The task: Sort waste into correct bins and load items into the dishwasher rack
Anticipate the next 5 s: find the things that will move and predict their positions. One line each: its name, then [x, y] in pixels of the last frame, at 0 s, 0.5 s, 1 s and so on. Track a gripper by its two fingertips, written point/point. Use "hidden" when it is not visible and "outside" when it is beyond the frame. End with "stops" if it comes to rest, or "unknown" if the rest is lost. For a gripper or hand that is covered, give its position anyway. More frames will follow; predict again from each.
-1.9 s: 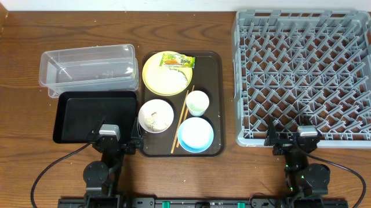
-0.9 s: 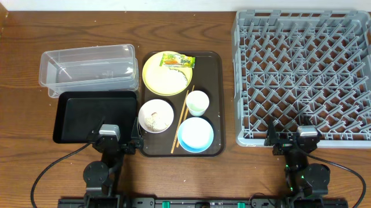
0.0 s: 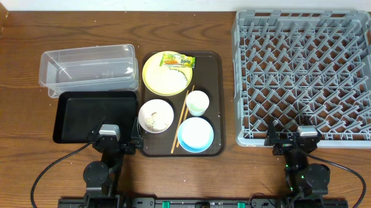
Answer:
crumpled white napkin: [176, 78] [176, 78] [176, 78] [176, 78] [176, 78] [176, 78] hidden hidden hidden hidden [118, 66]
robot's left gripper: [106, 118]/[136, 119] [106, 117]/[137, 118] [110, 128]/[139, 127] [112, 123]/[141, 121] [117, 114]/[145, 110] [124, 68]/[153, 64] [156, 65]/[181, 63] [170, 80]/[188, 78] [174, 81]/[178, 81] [123, 48]/[128, 46] [104, 62]/[122, 54]

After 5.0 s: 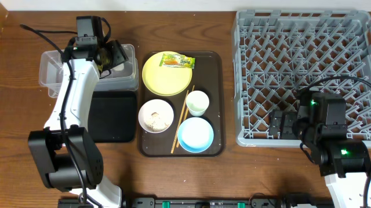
green-yellow snack wrapper: [177, 61] [177, 61] [177, 61] [177, 61] [177, 61] [177, 61] [177, 61] [178, 61] [179, 61] [174, 64] [144, 64]
robot's left gripper: [104, 62]/[122, 54] [140, 50]/[161, 45] [175, 64]/[189, 49] [183, 72]/[193, 54] [182, 70]/[189, 57] [179, 71]/[186, 58] [178, 70]/[184, 59] [177, 71]/[183, 60] [180, 68]/[182, 65] [178, 70]/[178, 70] [157, 60]/[157, 60]

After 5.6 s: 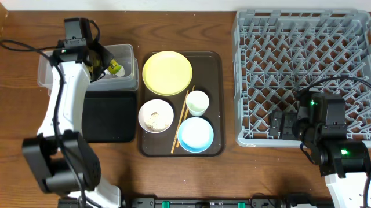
green-yellow snack wrapper: [108, 64] [105, 73] hidden [105, 75] stops
pinkish white bowl: [156, 116] [156, 116] [156, 116] [156, 116] [154, 116] [152, 113] [133, 105] [115, 107] [114, 103] [108, 97] [108, 97]
pile of rice: [157, 121] [157, 121] [157, 121] [157, 121] [155, 121] [153, 118] [133, 110] [113, 113] [107, 118] stops
robot's left gripper: [102, 65]/[102, 64] [95, 67]/[106, 56] [136, 86]/[151, 80] [161, 109]/[173, 107] [168, 112]/[171, 111] [169, 115]/[170, 115] [145, 96]/[146, 96] [123, 100]/[123, 99] [109, 93]/[109, 93] [101, 87]/[101, 87] [101, 87]/[101, 86]

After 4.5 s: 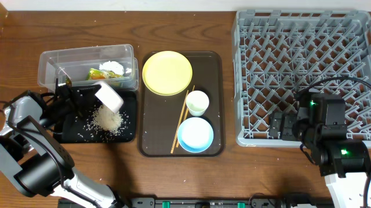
pinkish white bowl: [108, 97] [108, 97] [107, 96] [106, 97] [107, 97] [127, 98] [147, 108] [153, 114] stops
robot's left gripper: [101, 87]/[101, 87] [101, 87]/[101, 86] [101, 88]/[101, 87] [99, 86]/[99, 85] [100, 87]/[100, 87] [131, 92]/[132, 91] [169, 111]/[170, 111] [166, 116]/[173, 117] [170, 93]/[185, 95] [181, 99]/[195, 100] [188, 101]/[188, 101]

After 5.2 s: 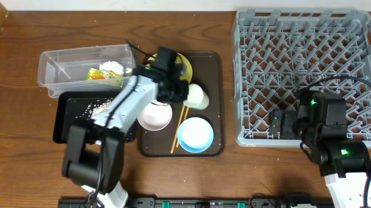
white cup: [195, 97] [194, 65] [210, 76] [220, 83] [222, 86] [223, 85] [228, 83] [256, 81] [287, 90] [305, 102] [306, 104]
robot's left gripper: [185, 97]/[186, 96] [186, 68]/[186, 68] [210, 83]/[211, 83] [211, 84]/[211, 84] [215, 88]/[215, 87] [214, 89]/[216, 86] [188, 94]/[200, 89] [141, 90]/[157, 86] [136, 89]/[153, 85] stops
robot's right gripper: [270, 114]/[302, 116] [240, 104]/[262, 96] [225, 102]/[235, 82] [223, 101]/[228, 79] [223, 98]/[228, 80] [224, 97]/[227, 82] [227, 90]/[234, 80] [249, 86]/[264, 83] [303, 91]/[321, 96] [299, 101]/[316, 107] [300, 100]/[317, 106]

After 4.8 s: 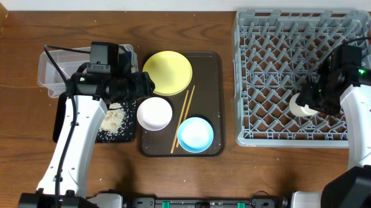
light blue bowl: [195, 135] [195, 135] [195, 135] [195, 135] [195, 135] [195, 135] [195, 135] [216, 104] [242, 65] [267, 26] [298, 13]
robot's left gripper: [136, 90]/[153, 86] [136, 90]/[153, 86] [136, 91]/[153, 87] [134, 92]/[153, 88] [116, 105]/[136, 99] [94, 115]/[114, 100] stops
robot's right gripper: [299, 101]/[316, 107] [306, 99]/[324, 105] [303, 103]/[320, 108] [296, 102]/[325, 111] [274, 83]/[297, 88] [212, 107]/[230, 97] [206, 126]/[213, 123] [217, 123]/[217, 123] [251, 54]/[251, 54] [291, 24]/[291, 24] [323, 14]/[323, 14]

